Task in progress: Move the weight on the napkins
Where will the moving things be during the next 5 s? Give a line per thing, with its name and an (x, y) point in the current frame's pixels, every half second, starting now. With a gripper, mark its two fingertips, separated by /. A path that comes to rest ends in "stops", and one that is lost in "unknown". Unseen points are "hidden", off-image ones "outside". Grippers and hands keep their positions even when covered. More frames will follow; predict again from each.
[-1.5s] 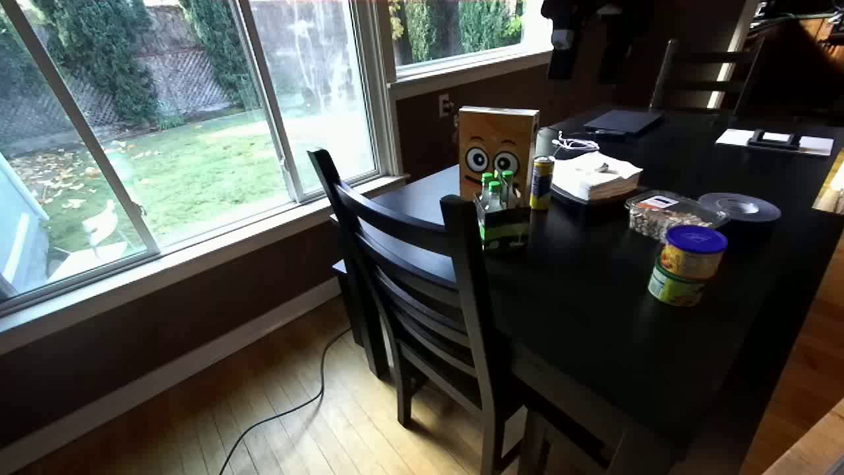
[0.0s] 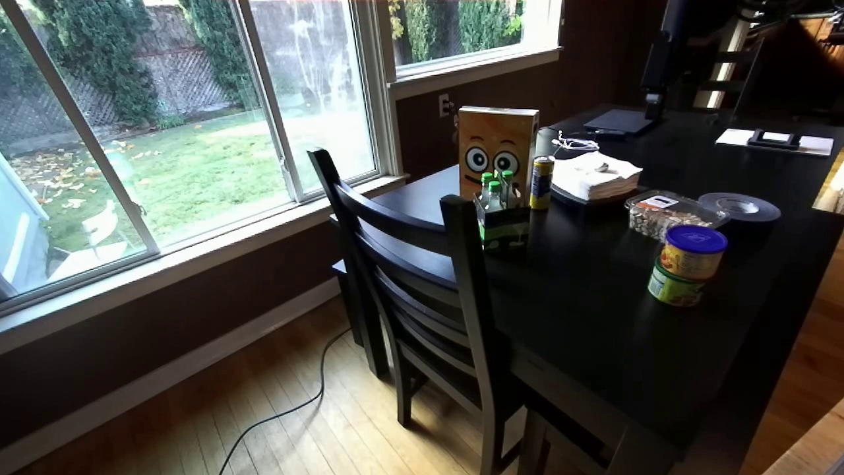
gripper: (684, 111)/(655, 119) (685, 125)/(657, 130) (679, 126)/(651, 130) (666, 134)/(639, 135) (644, 143)/(625, 143) (631, 141)/(617, 146) (620, 146)/(604, 150) (619, 144)/(603, 148) (605, 151)/(586, 153) (595, 158)/(585, 159) (593, 154)/(591, 155)

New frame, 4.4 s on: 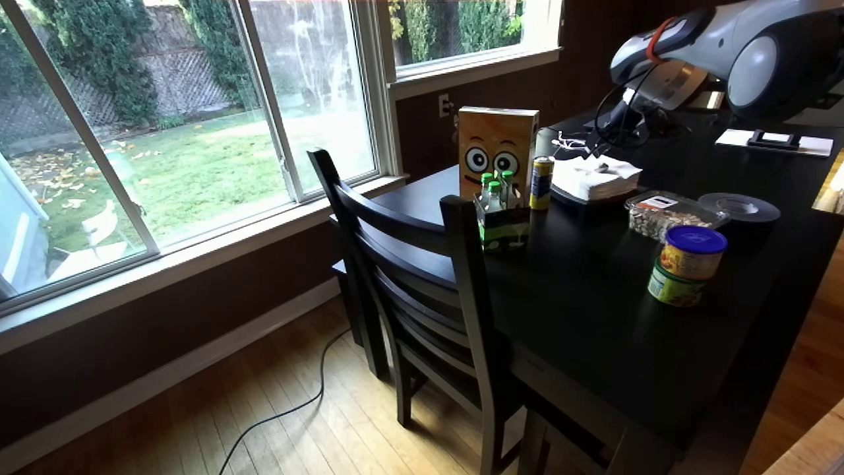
small metal napkin weight: (601, 168) (601, 168) (598, 165) (592, 162) (579, 160) (573, 161) (576, 163) (587, 165) (599, 168) stops
gripper: (596, 158)/(584, 160) (593, 155)/(591, 155) (592, 154)/(592, 154) (587, 144)/(586, 144) (573, 143)/(573, 143) (569, 147)/(569, 147) (569, 148)/(569, 148) (578, 145)/(567, 146) (607, 137)/(586, 143) (621, 137)/(601, 142) (607, 111)/(583, 116)

